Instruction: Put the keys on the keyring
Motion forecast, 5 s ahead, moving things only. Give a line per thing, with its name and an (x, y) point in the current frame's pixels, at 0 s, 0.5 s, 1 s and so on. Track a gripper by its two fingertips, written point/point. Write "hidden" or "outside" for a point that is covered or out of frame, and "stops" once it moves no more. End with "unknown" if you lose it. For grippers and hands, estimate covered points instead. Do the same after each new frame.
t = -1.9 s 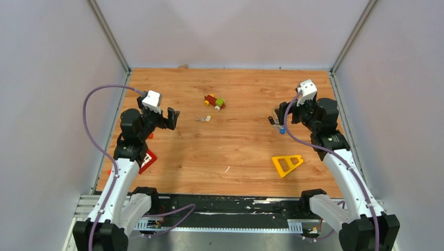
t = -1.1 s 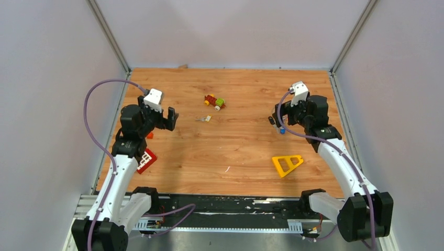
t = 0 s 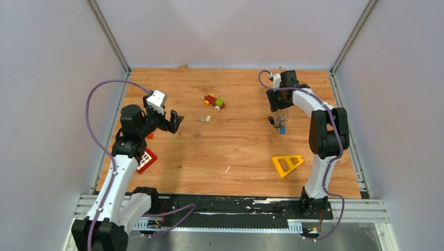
metal keyring with keys: (279, 122) (279, 122) (279, 122) (280, 121) (272, 119) (255, 125) (243, 136) (236, 149) (234, 160) (232, 164) (233, 158)
robot's left gripper: (165, 107)/(182, 116) (166, 107)/(183, 116) (166, 107)/(182, 116) (166, 107)/(183, 116) (167, 106)/(184, 116) (191, 108)/(201, 122) (223, 107)/(226, 123) (230, 119)/(229, 133) (232, 137)/(230, 146) (234, 146)/(230, 154) (234, 148)/(232, 151)
robot's right gripper: (273, 110)/(282, 107) (276, 113)/(282, 112) (278, 115)/(281, 115) (279, 113)/(279, 113) (274, 107)/(275, 106) (258, 107)/(258, 107) (239, 120)/(239, 120) (238, 138)/(238, 137) (234, 150)/(234, 149) stops

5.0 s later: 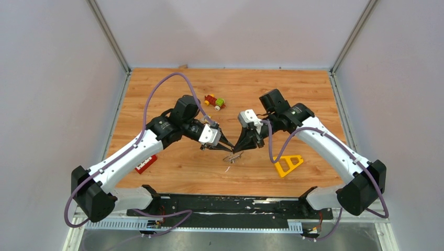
metal keyring with keys: (233, 157) (233, 161) (232, 162) (232, 158) (233, 154) (234, 149) stops
robot's left gripper: (233, 148)/(232, 151) (233, 149)/(233, 149) (232, 146)/(232, 146) (232, 142)/(232, 142) (232, 138)/(232, 138) stops
robot's right gripper: (233, 151)/(233, 151) (233, 151)/(233, 150) (232, 147)/(232, 147) (233, 144)/(232, 141) (235, 140)/(234, 136) (235, 137)/(235, 133) stops

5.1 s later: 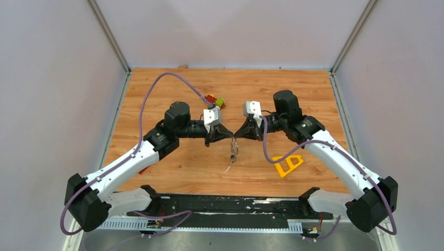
metal keyring with keys: (234, 149) (237, 149) (237, 148) (239, 142) (242, 139) stops
key with yellow tag: hidden hidden hidden (204, 119) hidden hidden hidden (204, 119) (204, 120) (204, 121) (209, 140)
robot's left gripper: (234, 135)/(234, 135) (226, 125)/(227, 139) (225, 125)/(226, 138) (222, 119)/(225, 132) (206, 113)/(213, 126) (201, 114)/(209, 121) (202, 116)/(209, 119) (204, 116)/(208, 118) (205, 116)/(208, 118) (205, 118)/(207, 119) (209, 128)/(209, 128)
robot's right gripper: (234, 136)/(234, 135) (236, 136)/(236, 135) (236, 137)/(236, 136) (238, 130)/(238, 129) (243, 127)/(243, 126) stops

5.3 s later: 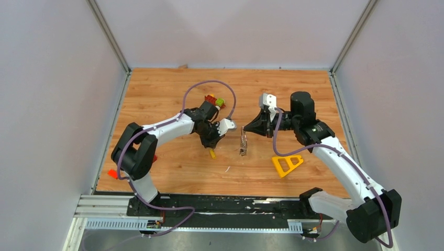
key with yellow tag: (212, 152) (207, 153) (203, 153) (203, 153) (203, 153) (205, 156) (204, 157) hidden (213, 146) (220, 139) (227, 132)
robot's left gripper: (214, 147)/(214, 147) (212, 142)/(214, 149) (205, 141)/(205, 149) (208, 142)/(204, 149) (207, 147)/(204, 152) (205, 152)/(205, 153) (203, 154)/(203, 154) (207, 150)/(207, 150) (213, 148)/(213, 148) (222, 130)/(222, 130) (228, 129)/(228, 129)

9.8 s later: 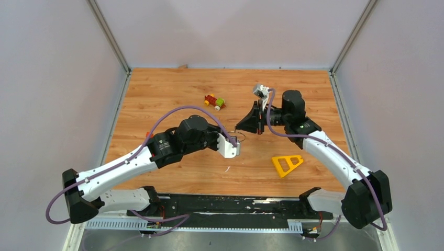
metal keyring with keys: (239, 139) (246, 140) (249, 142) (251, 140) (250, 140) (248, 138) (246, 135) (246, 134) (245, 134) (245, 140) (242, 151)
robot's left gripper: (223, 127)/(223, 127) (211, 143)/(211, 143) (212, 151)/(212, 151) (213, 154)/(213, 154) (207, 149)/(206, 159) (229, 114)/(234, 130) (244, 113)/(248, 129) (248, 119)/(250, 126) (249, 124)/(249, 124) (248, 131)/(248, 131) (245, 143)/(245, 143)
robot's right gripper: (235, 126)/(235, 126) (248, 127)/(248, 126) (250, 128)/(250, 128) (251, 127)/(251, 127) (251, 127)/(251, 127) (249, 125)/(249, 124) (248, 121)/(248, 120) (248, 121)/(248, 120) (248, 121)/(248, 121) (248, 128)/(250, 124) (249, 141)/(249, 131)

